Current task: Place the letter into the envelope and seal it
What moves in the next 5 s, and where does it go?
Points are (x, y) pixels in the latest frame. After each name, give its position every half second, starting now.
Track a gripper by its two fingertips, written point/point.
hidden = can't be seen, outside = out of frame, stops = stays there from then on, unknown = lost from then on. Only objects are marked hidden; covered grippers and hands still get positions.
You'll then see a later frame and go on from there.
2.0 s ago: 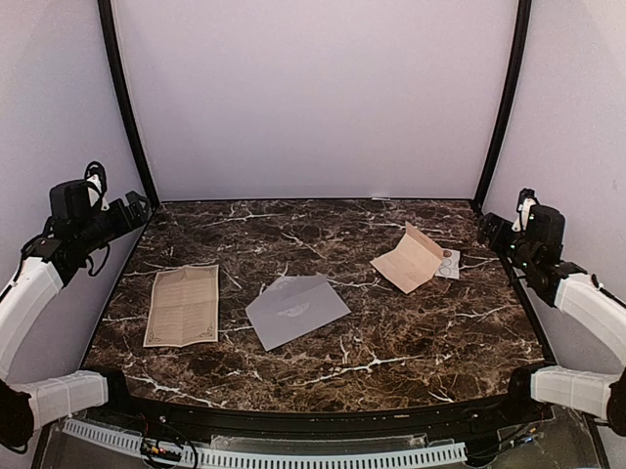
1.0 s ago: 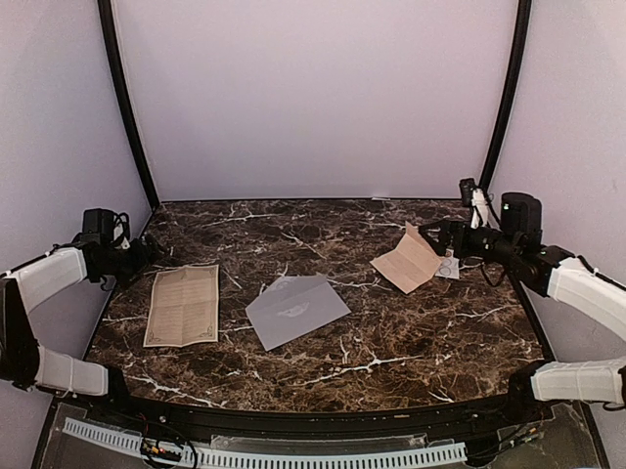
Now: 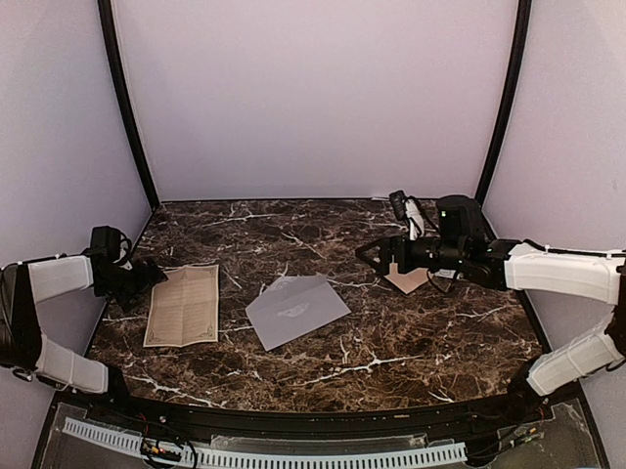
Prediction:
cream letter sheet: (183, 306) (188, 306) (196, 305) (213, 307) (228, 311) (228, 311) (228, 311) (227, 310) (226, 308) (225, 310) (228, 299)
grey envelope: (296, 310) (296, 310) (296, 310) (300, 310) (316, 311) stops
robot's left gripper: (142, 300)/(166, 278) (146, 304)/(169, 287) (153, 304)/(171, 290) (181, 308)/(199, 296) (178, 304)/(198, 292) (182, 306)/(200, 297) (186, 303)/(202, 295) stops
robot's right gripper: (357, 252)/(381, 246) (354, 254)/(378, 246) (351, 256)/(375, 248) (330, 262)/(355, 254) (276, 270)/(300, 264) (256, 280)/(277, 279) (248, 287)/(268, 286) (246, 285)/(263, 286) (244, 286)/(254, 287) (247, 286)/(257, 289) (249, 284)/(249, 284)

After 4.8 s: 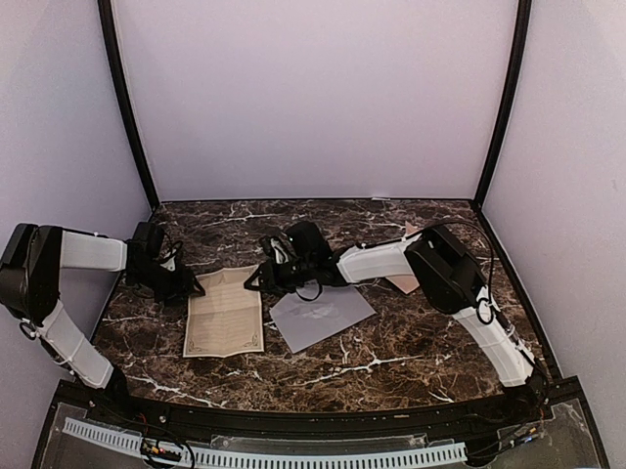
cream letter sheet: (224, 313) (233, 277) (262, 224) (283, 202) (284, 205) (283, 208) (283, 245) (291, 273) (298, 290) stops
robot's left gripper: (190, 301)/(204, 293) (184, 293)/(205, 283) (191, 228)/(205, 227) (244, 203)/(245, 214) (247, 214)/(245, 218) (248, 219)/(248, 219) (249, 225)/(249, 225) (266, 245)/(266, 245) (275, 259)/(275, 259) (276, 261)/(276, 262) (254, 228)/(256, 241)
robot's right gripper: (247, 285)/(253, 287) (250, 271)/(251, 271) (292, 186)/(292, 186) (330, 168)/(330, 168) (327, 181)/(327, 180) (328, 187)/(330, 183) (384, 162)/(398, 160) (328, 212)/(343, 199) (302, 265)/(306, 256) (304, 272)/(305, 270) (309, 269)/(309, 269)

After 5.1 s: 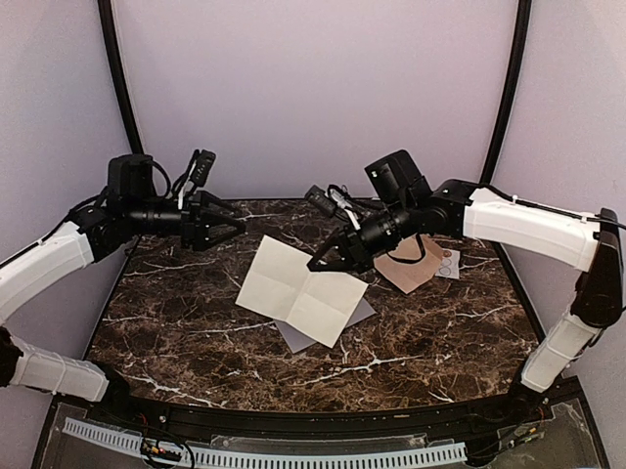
cream letter sheet: (300, 291) (298, 290) (295, 284) (294, 282) (310, 269) (312, 268) (301, 279) (296, 286) (298, 282) (286, 246) (255, 206)
robot's left gripper: (243, 215)/(246, 230) (265, 233)/(264, 248) (270, 250)/(270, 250) (270, 250)/(270, 250) (251, 219)/(253, 238) (232, 199)/(237, 212) (273, 242)/(272, 256) (288, 267)/(285, 274) (288, 271)/(288, 272) (275, 240)/(275, 240) (236, 201)/(236, 201)
robot's right gripper: (309, 268)/(309, 267) (307, 264)/(307, 264) (306, 269)/(308, 265) (321, 283)/(321, 282) (334, 261)/(334, 261) (331, 255)/(331, 255) (316, 265)/(316, 265) (306, 270)/(307, 270) (305, 266)/(305, 266) (335, 239)/(346, 228) (313, 244)/(323, 235)

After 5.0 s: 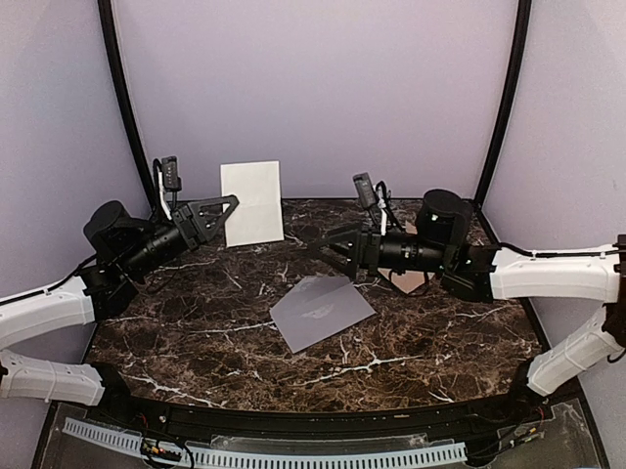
cream letter sheet: (252, 203) (259, 201) (262, 204) (286, 190) (291, 235) (287, 237) (283, 237) (273, 223) (256, 188) (254, 186) (280, 177)
robot's left gripper: (236, 200)/(236, 200) (244, 198)/(244, 198) (246, 201)/(246, 201) (243, 217)/(251, 212) (251, 203)/(266, 212) (280, 247)/(283, 256) (280, 253)/(280, 253) (250, 204)/(250, 204) (229, 180)/(229, 180) (227, 179)/(227, 179) (222, 198)/(229, 191)
robot's right gripper: (309, 247)/(318, 238) (268, 239)/(275, 239) (266, 228)/(266, 228) (290, 217)/(290, 217) (307, 257)/(307, 257) (309, 296)/(309, 296) (313, 287)/(317, 278) (323, 234)/(338, 228) (281, 211)/(292, 215) (280, 189)/(280, 189) (304, 180)/(304, 180)

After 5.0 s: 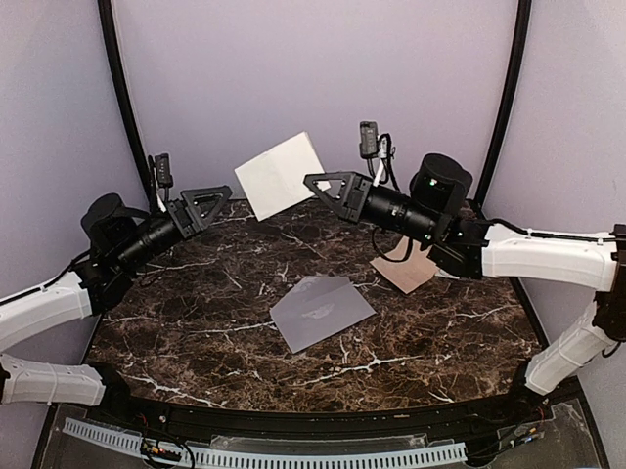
cream letter sheet: (282, 176) (283, 243) (255, 233) (227, 222) (201, 213) (201, 212) (204, 214) (204, 215) (206, 216) (210, 219) (213, 221)
grey envelope: (321, 312) (321, 312) (321, 312) (321, 312) (321, 312) (321, 312) (321, 312) (323, 313) (328, 321) (334, 335) (337, 343)
robot's left gripper: (220, 198)/(229, 190) (251, 207)/(264, 214) (278, 246)/(279, 252) (252, 224)/(252, 224) (199, 206)/(199, 206) (198, 206)/(198, 206) (201, 207)/(201, 207) (201, 208)/(202, 208) (202, 209)/(203, 209) (207, 213)/(208, 213) (210, 214)/(210, 214)
robot's right gripper: (306, 179)/(307, 179) (303, 230)/(303, 230) (302, 247)/(302, 246) (297, 246)/(314, 238) (296, 263)/(326, 265) (294, 265)/(329, 266) (293, 268)/(326, 263) (298, 275)/(329, 269) (303, 290)/(330, 284) (319, 307)/(349, 300) (316, 320)/(347, 317)

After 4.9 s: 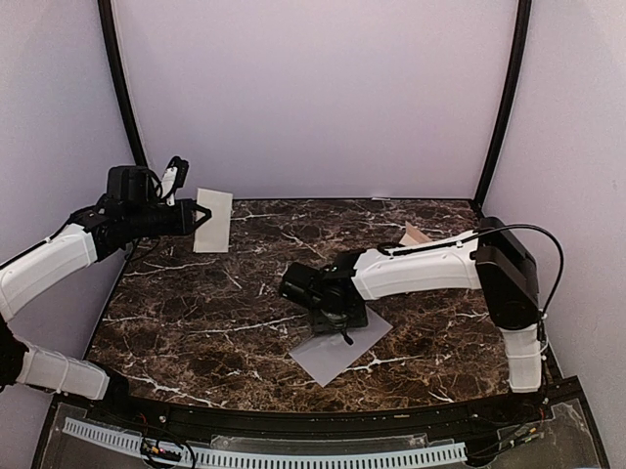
cream letter sheet: (213, 221) (214, 222) (214, 222) (214, 222) (214, 222) (237, 231) (269, 251) (301, 292) (296, 310) (293, 320) (293, 324)
grey envelope: (337, 343) (337, 344) (339, 334) (339, 332) (337, 324) (332, 323) (329, 322) stops
robot's left gripper: (210, 214)/(210, 214) (211, 215)/(211, 215) (211, 215)/(211, 215) (211, 215)/(211, 215) (211, 215)/(211, 215) (220, 215)/(220, 215) (266, 243)/(266, 243) (299, 286)/(299, 285) (290, 306)/(290, 306) (286, 313)/(286, 313) (285, 318)/(285, 318)
robot's right gripper: (323, 321)/(354, 316) (312, 319)/(334, 319) (315, 311)/(325, 311) (317, 309)/(320, 309) (297, 315)/(304, 314) (285, 287)/(304, 285) (345, 263)/(364, 265) (354, 292)/(371, 294) (344, 307)/(359, 309) (346, 315)/(361, 317) (342, 323)/(357, 324)

